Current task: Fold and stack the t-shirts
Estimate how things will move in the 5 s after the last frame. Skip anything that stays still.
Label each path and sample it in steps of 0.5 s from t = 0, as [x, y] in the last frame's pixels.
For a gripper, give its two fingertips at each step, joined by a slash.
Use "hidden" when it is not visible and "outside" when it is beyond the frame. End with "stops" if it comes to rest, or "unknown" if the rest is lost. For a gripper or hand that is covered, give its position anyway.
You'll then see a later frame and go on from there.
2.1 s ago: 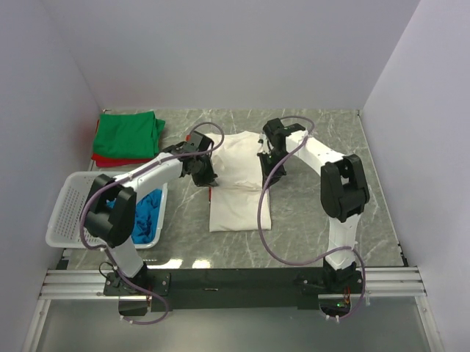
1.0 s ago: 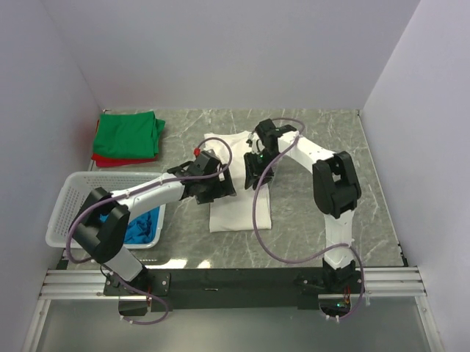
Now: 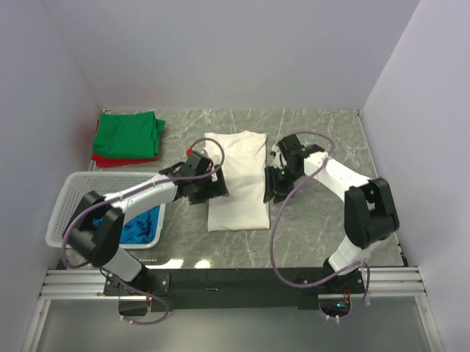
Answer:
white t-shirt with red Coca-Cola print: [238, 182] [238, 182] [238, 182] [238, 182] [238, 182] [238, 182] [237, 183] [236, 185] [236, 196] [240, 212] [245, 230]
robot's left gripper: [207, 200]/[228, 193] [206, 232]/[227, 228] [203, 238]/[224, 231] [203, 238]/[223, 229] [204, 230]/[222, 221] [201, 229]/[213, 223] [212, 228]/[216, 227] [218, 231]/[218, 231] [220, 245]/[220, 245] [226, 262]/[226, 262] [229, 282]/[229, 282]
robot's right gripper: [263, 202]/[273, 203] [269, 225]/[279, 226] [261, 226]/[271, 226] [261, 227]/[266, 227] [263, 227]/[263, 227] [263, 227]/[263, 227] [263, 227]/[263, 227] [265, 228]/[266, 228] [269, 230]/[269, 230] [276, 242]/[277, 242] [285, 258]/[286, 258]

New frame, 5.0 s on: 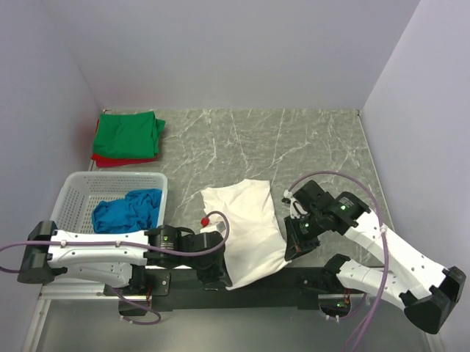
white t-shirt with red Coca-Cola print: [245, 230] [242, 223] [241, 214] [241, 205] [242, 198] [245, 211] [249, 228] [251, 226] [250, 221] [249, 218] [252, 215]
robot's left gripper: [230, 283]/[230, 283] [221, 247]/[221, 247] [215, 223]/[215, 223] [214, 206]/[214, 206] [215, 203]/[215, 202] [212, 243]/[213, 243] [217, 245]/[217, 245] [222, 221]/[222, 221] [223, 207]/[223, 207] [226, 196]/[226, 196] [230, 190]/[230, 190]
robot's right gripper: [286, 258]/[286, 258] [272, 234]/[273, 234] [266, 209]/[266, 209] [262, 193]/[263, 193] [263, 193]/[264, 193] [277, 242]/[277, 242] [278, 249]/[279, 249] [277, 226]/[277, 226] [272, 209]/[272, 209] [272, 202]/[272, 202] [276, 199]/[276, 199]

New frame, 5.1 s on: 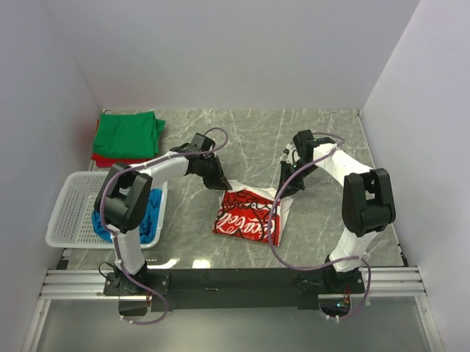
white t-shirt with red Coca-Cola print: [253, 214] [256, 213] [256, 213] [255, 213] [255, 213] [256, 213] [256, 213] [244, 195] [225, 167] [189, 130] [148, 120]
robot's left gripper: [231, 188]/[231, 188] [227, 181]/[244, 170] [217, 185]/[235, 175] [210, 202]/[228, 193] [215, 211]/[233, 202] [236, 216]/[252, 209] [240, 216]/[249, 212] [243, 210]/[244, 210] [216, 167]/[217, 167] [183, 122]/[184, 122] [139, 119]/[139, 119]
robot's right gripper: [276, 199]/[277, 199] [278, 200]/[290, 204] [270, 187]/[285, 189] [270, 225]/[276, 226] [270, 229]/[276, 230] [270, 229]/[275, 230] [271, 229]/[275, 230] [270, 225]/[275, 226] [267, 208]/[273, 208] [265, 211]/[270, 211] [261, 211]/[266, 211]

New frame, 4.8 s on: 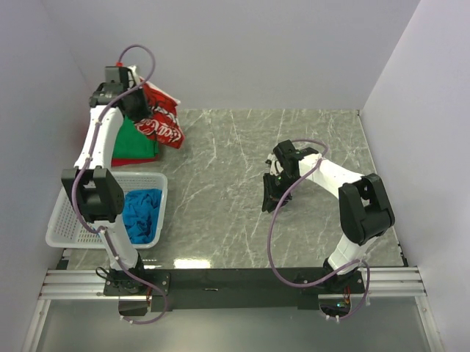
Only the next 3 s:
white t-shirt with red Coca-Cola print: [157, 115] [134, 129] [130, 135] [126, 138] stops
robot's left gripper: [151, 116]/[152, 116] [125, 133]/[125, 133] [112, 141]/[113, 141] [97, 148]/[118, 138] [64, 152]/[89, 136] [127, 189]/[150, 175] [128, 198]/[149, 184]
robot's right gripper: [262, 211]/[267, 212] [263, 216]/[268, 216] [263, 217]/[268, 217] [258, 213]/[270, 214] [257, 203]/[270, 204] [263, 195]/[277, 194] [269, 200]/[283, 199]

